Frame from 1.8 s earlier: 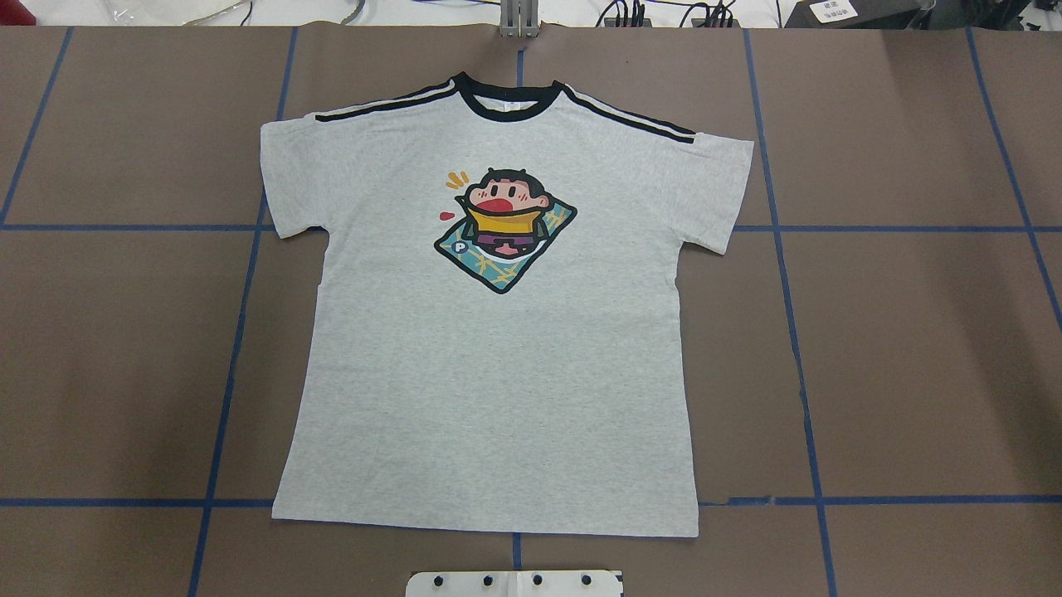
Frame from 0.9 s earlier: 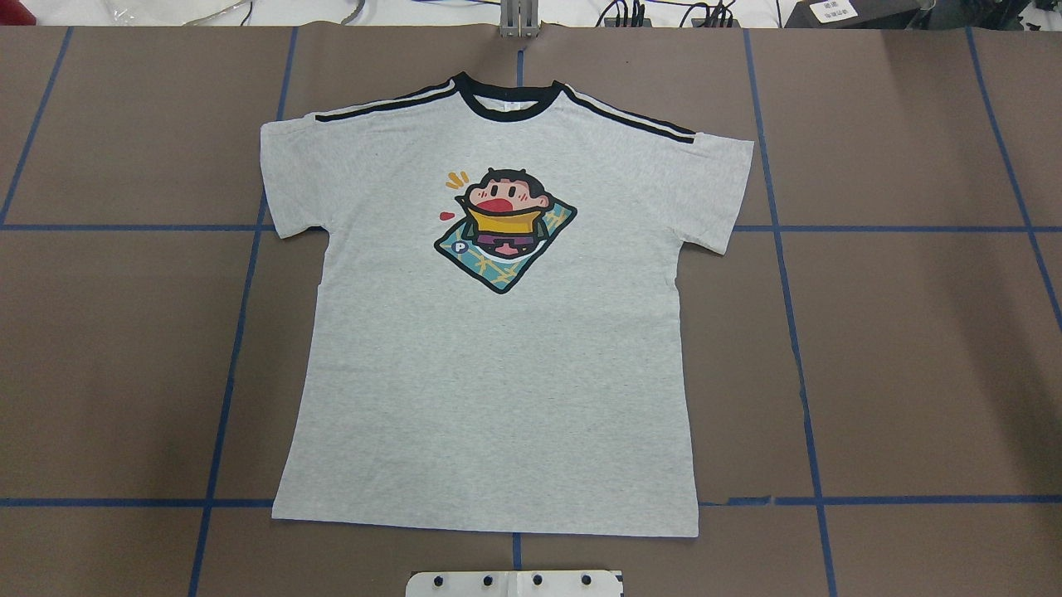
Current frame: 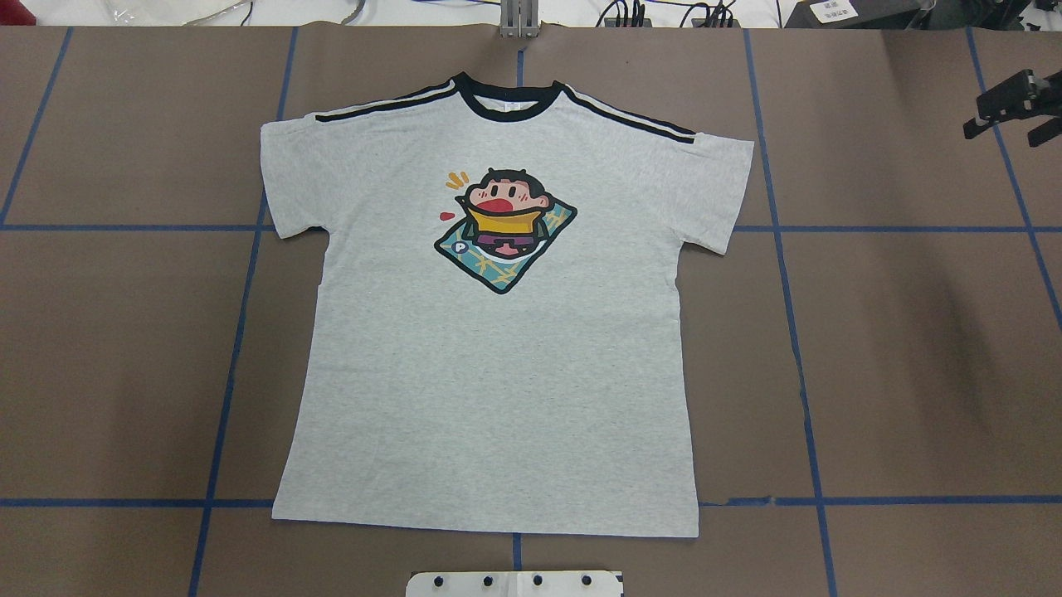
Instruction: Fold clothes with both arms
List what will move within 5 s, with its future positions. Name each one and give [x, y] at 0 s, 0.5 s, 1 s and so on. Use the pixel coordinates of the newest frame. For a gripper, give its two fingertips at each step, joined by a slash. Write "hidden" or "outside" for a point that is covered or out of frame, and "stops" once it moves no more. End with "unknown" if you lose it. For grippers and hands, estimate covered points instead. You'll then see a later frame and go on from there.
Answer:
robot's right gripper: [969, 135]/[1028, 143] [841, 109]/[895, 121] [743, 104]/[791, 125] [724, 116]/[767, 134] [730, 131]/[762, 144] [746, 139]/[747, 139] [720, 129]/[721, 129] [634, 121]/[634, 121] [620, 111]/[620, 111] [590, 120]/[618, 135] [680, 84]/[732, 117]

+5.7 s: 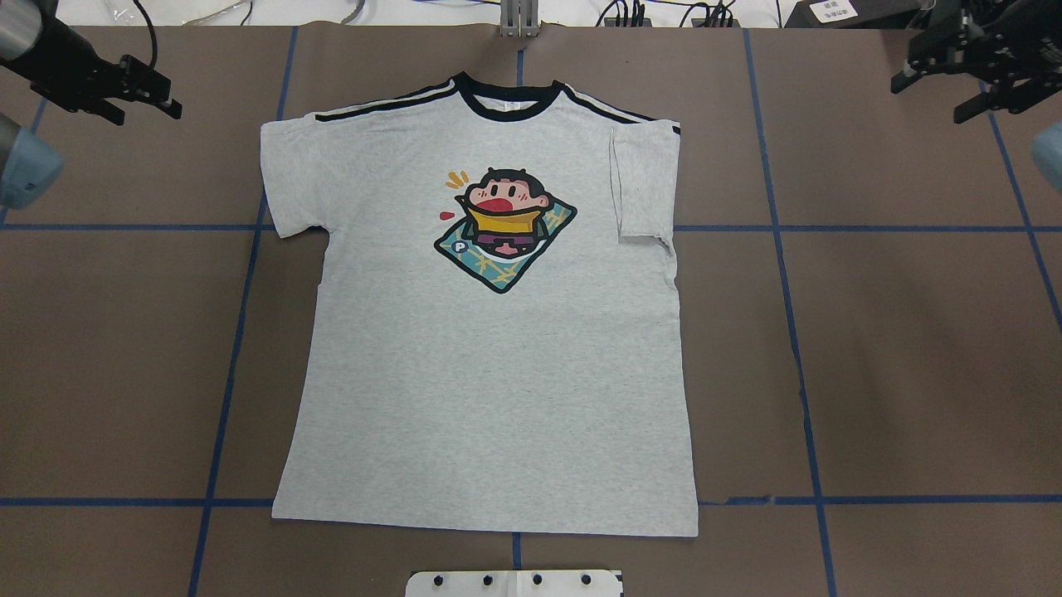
robot's left gripper: [131, 121]/[184, 115] [199, 116]/[249, 110] [238, 132]/[279, 128] [258, 139]/[285, 136] [278, 133]/[280, 133] [344, 109]/[345, 108] [411, 124]/[412, 123] [399, 108]/[402, 107] [401, 129]/[436, 116] [377, 195]/[412, 183] [329, 248]/[365, 232]
robot's right gripper: [902, 90]/[960, 117] [944, 105]/[1002, 130] [947, 109]/[1005, 133] [948, 111]/[1006, 135] [949, 110]/[1007, 134] [949, 112]/[1007, 135] [947, 117]/[1005, 140] [944, 118]/[1001, 141] [916, 111]/[974, 136] [792, 181]/[851, 218] [707, 342]/[764, 383]

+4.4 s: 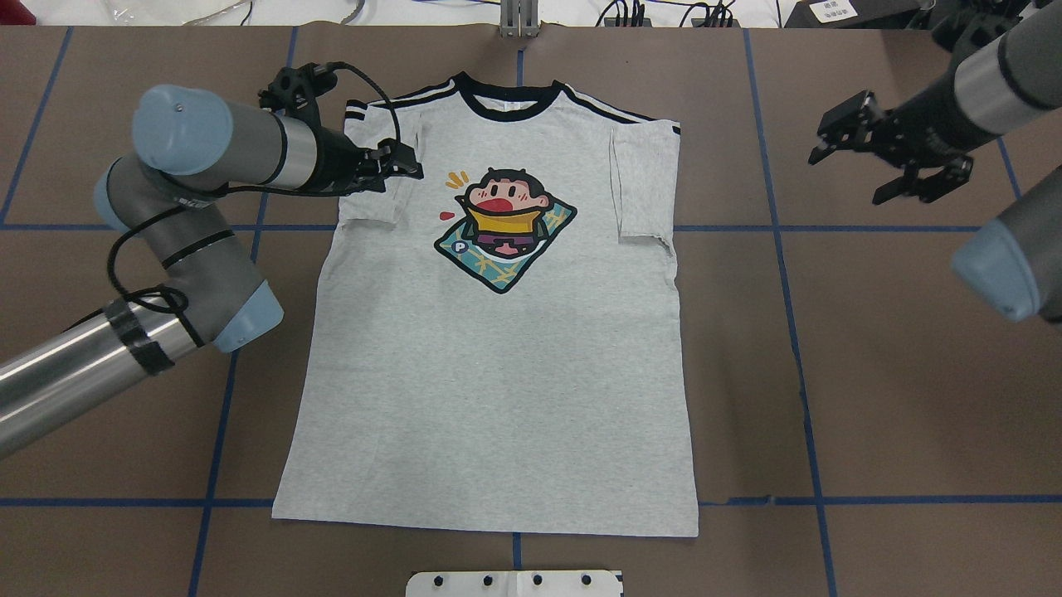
robot's left gripper: [386, 183]/[421, 171] [340, 240]/[375, 224] [302, 266]/[340, 248] [299, 268]/[337, 250] [296, 270]/[335, 251] [294, 271]/[333, 253] [292, 272]/[331, 254] [288, 278]/[326, 258] [278, 374]/[316, 350] [251, 441]/[292, 417] [247, 500]/[292, 476]
robot's right gripper: [819, 156]/[878, 191] [719, 310]/[777, 351] [668, 450]/[723, 494] [662, 501]/[714, 547] [664, 506]/[711, 548] [666, 507]/[711, 548] [671, 514]/[695, 537] [680, 519]/[681, 520] [680, 517]/[681, 518] [683, 523]/[684, 524] [684, 527]/[685, 529]

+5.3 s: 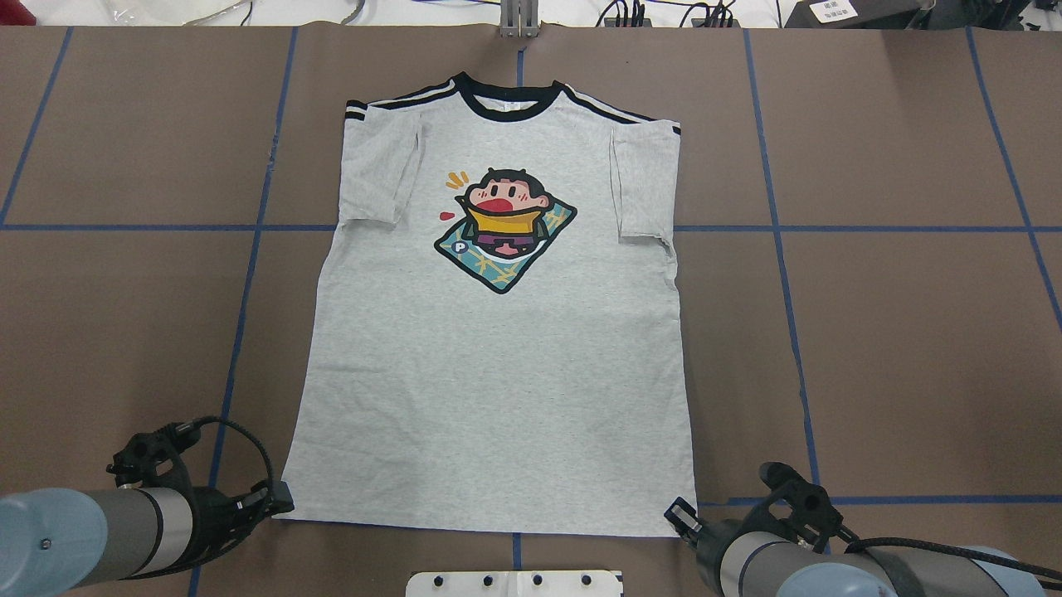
grey cartoon-print T-shirt: [499, 318] [499, 318] [499, 318] [499, 318] [500, 322] [510, 342] [519, 353] [521, 341] [521, 303] [521, 256] [521, 239]
robot's left gripper: [247, 524]/[291, 499] [256, 535]/[291, 514] [266, 531]/[292, 515] [280, 517]/[281, 516] [291, 515]/[292, 515] [302, 537]/[302, 537] [307, 539]/[308, 539] [319, 500]/[319, 500] [353, 338]/[353, 338] [343, 236]/[344, 236] [345, 194]/[345, 194]
robot's right gripper: [684, 529]/[685, 530] [684, 529]/[685, 530] [683, 529]/[684, 530] [682, 528]/[684, 530] [680, 531]/[681, 532] [718, 554]/[719, 555] [741, 572]/[742, 573] [738, 483]/[740, 485] [713, 354]/[714, 355] [701, 229]/[702, 230] [694, 154]/[696, 155]

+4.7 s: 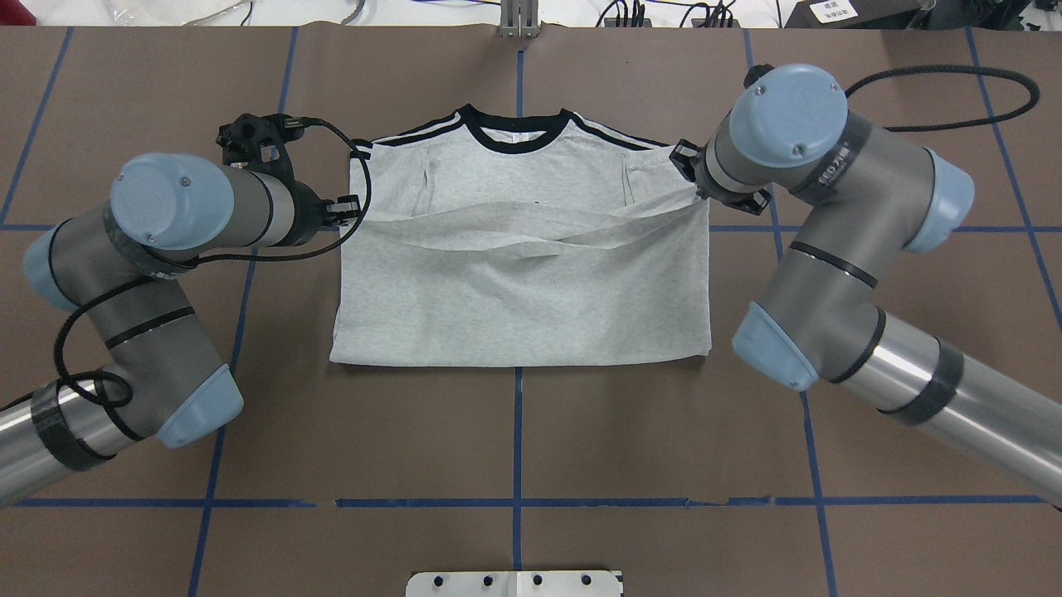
grey cartoon-print T-shirt: [521, 247] [521, 234] [521, 228] [521, 226] [521, 225] [521, 223] [521, 222] [521, 222] [521, 222] [521, 222] [557, 263]
robot's left gripper: [342, 220]/[343, 220] [344, 177]/[344, 177] [341, 149]/[341, 149] [342, 144]/[342, 144] [338, 141]/[339, 141] [314, 125]/[341, 120] [316, 128]/[345, 122] stops
robot's right gripper: [701, 194]/[703, 195] [691, 141]/[692, 142] [696, 137]/[697, 138] [695, 135]/[696, 136] [696, 138]/[697, 139] [679, 146]/[705, 161] [695, 223]/[729, 248] [680, 278]/[716, 314] [682, 298]/[714, 331] [694, 313]/[695, 314] [722, 354]/[724, 356]

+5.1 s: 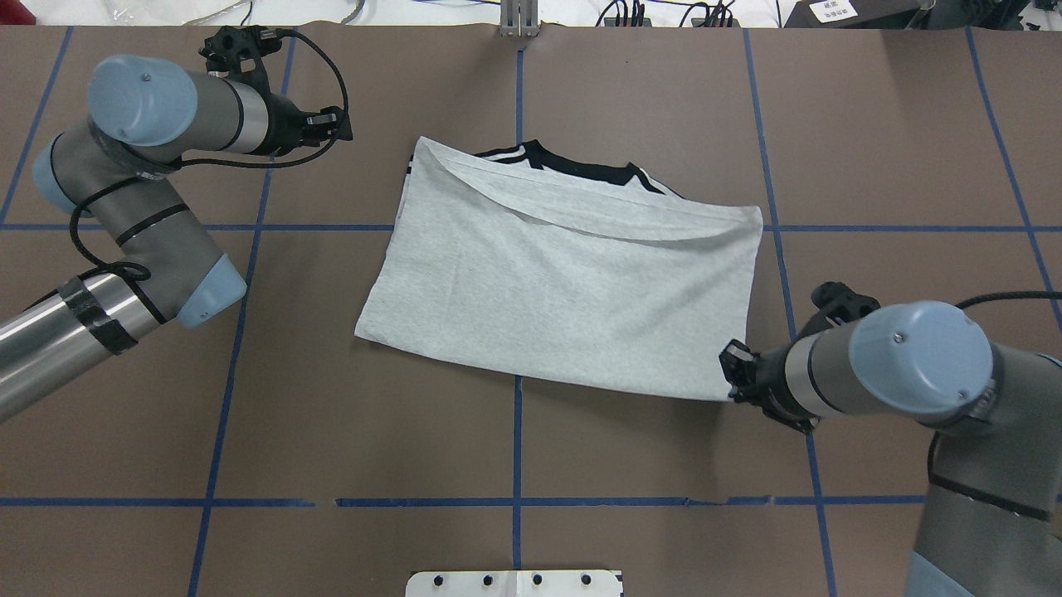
grey cartoon-print T-shirt: [566, 274] [611, 360] [624, 395] [624, 395] [624, 395] [624, 395] [616, 390] [590, 375] [559, 355] [519, 312] [494, 275]
robot's left gripper: [318, 140]/[348, 134] [326, 179]/[361, 168] [338, 277]/[373, 259] [372, 391]/[411, 370] [378, 410]/[417, 390] [383, 398]/[419, 380] [393, 391]/[414, 380] [389, 348]/[390, 348] [371, 215]/[372, 215] [399, 103]/[402, 102] [370, 121]/[399, 108]
robot's right gripper: [732, 387]/[734, 388] [750, 567]/[755, 569] [734, 520]/[783, 552] [715, 320]/[769, 367] [719, 297]/[772, 344] [719, 296]/[772, 343] [718, 294]/[771, 341] [717, 292]/[770, 340] [714, 293]/[768, 340] [706, 291]/[760, 339] [655, 311]/[711, 356]

